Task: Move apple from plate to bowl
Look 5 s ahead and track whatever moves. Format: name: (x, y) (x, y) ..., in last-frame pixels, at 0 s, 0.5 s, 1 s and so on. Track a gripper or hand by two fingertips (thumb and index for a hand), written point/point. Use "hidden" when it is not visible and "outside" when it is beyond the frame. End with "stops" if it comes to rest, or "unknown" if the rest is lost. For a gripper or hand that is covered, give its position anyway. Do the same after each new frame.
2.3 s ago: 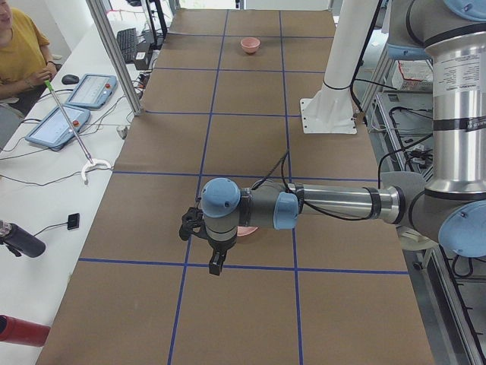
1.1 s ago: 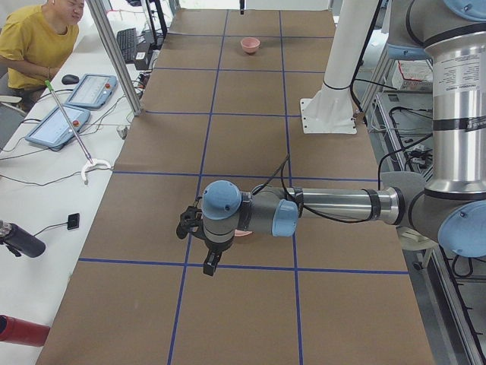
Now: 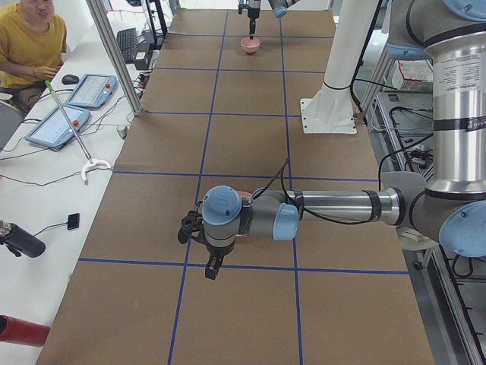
small pink bowl: (250, 45) (250, 44) (250, 44) (242, 61) (234, 78) (234, 94) (237, 105) stops
hand on the left: (55, 69)/(56, 74) (46, 68)/(49, 73) (37, 67)/(43, 71) (45, 67)/(49, 72) (52, 68)/(55, 72) (53, 70)/(56, 74) (51, 73)/(54, 77) (51, 73)/(53, 77) (50, 72)/(53, 76) stops
hand on the right: outside outside (46, 69)/(41, 74) outside outside outside outside outside outside (56, 67)/(53, 73) (57, 66)/(54, 72)
robot's left gripper: (214, 273)/(225, 246) (216, 274)/(227, 247) (217, 275)/(227, 248) (217, 275)/(227, 248) (217, 275)/(227, 248) (218, 275)/(228, 248) (218, 275)/(228, 248) (218, 275)/(228, 248) (215, 271)/(225, 244) (206, 260)/(218, 234) (203, 244)/(217, 221)
robot's right gripper: (252, 41)/(251, 37) (250, 43)/(250, 41) (249, 41)/(249, 41) (236, 49)/(236, 49) (234, 75)/(234, 74) (240, 95)/(240, 95) (240, 102)/(240, 101) (240, 103)/(241, 101) (232, 93)/(237, 87) (216, 65)/(219, 58) (216, 38)/(215, 30)

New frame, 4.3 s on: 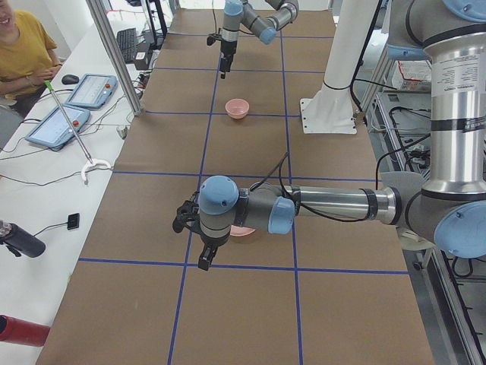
red and yellow apple: hidden hidden (240, 209) (240, 209) (240, 209) (240, 209) (240, 209) (241, 209) (241, 195) (243, 176) (246, 141)
robot's left gripper: (207, 264)/(219, 237) (203, 251)/(217, 227) (203, 236)/(216, 213) (203, 222)/(214, 200) (214, 209)/(223, 190) (228, 214)/(237, 196) (234, 216)/(242, 198) (238, 217)/(245, 199) (238, 215)/(245, 200) (238, 185)/(243, 170) (245, 137)/(248, 125)
robot's right gripper: (222, 78)/(227, 71) (213, 49)/(214, 41) (224, 24)/(221, 17) (241, 9)/(238, 3) (245, 8)/(242, 2) stops

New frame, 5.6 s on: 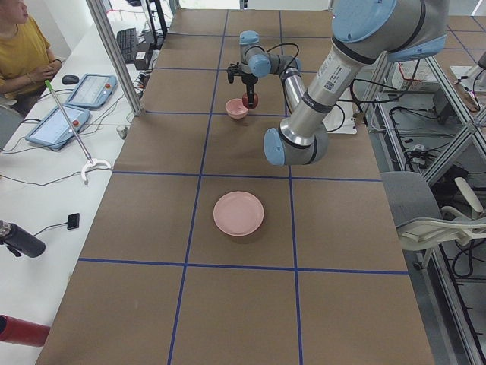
red and yellow apple: (250, 100) (246, 102) (241, 104) (239, 106) stops
robot's left gripper: (250, 107)/(250, 97) (246, 106)/(245, 96) (241, 110)/(241, 100) (240, 111)/(240, 101) (240, 112)/(239, 101) (235, 111)/(235, 98) (221, 128)/(225, 114) (212, 171)/(221, 155) (214, 223)/(226, 202) (218, 258)/(228, 233) (218, 261)/(227, 235)

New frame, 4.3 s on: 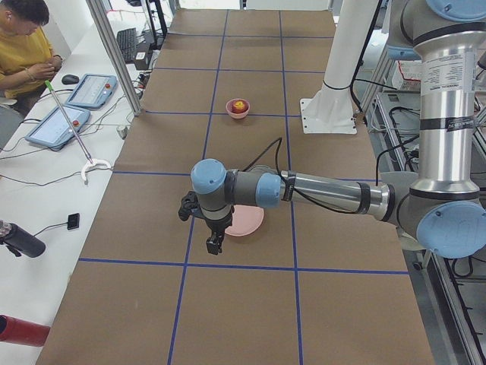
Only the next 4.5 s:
hand on the left: (51, 65)/(54, 70) (50, 65)/(53, 70) (49, 65)/(52, 71) (49, 65)/(52, 71) (49, 66)/(52, 71) (46, 69)/(50, 74) (44, 72)/(48, 76) (46, 72)/(50, 75) (67, 56)/(71, 59) (88, 39)/(92, 42)
robot's left gripper: (219, 251)/(229, 226) (219, 261)/(228, 235) (216, 260)/(226, 234) (217, 261)/(226, 235) (218, 263)/(227, 237) stops

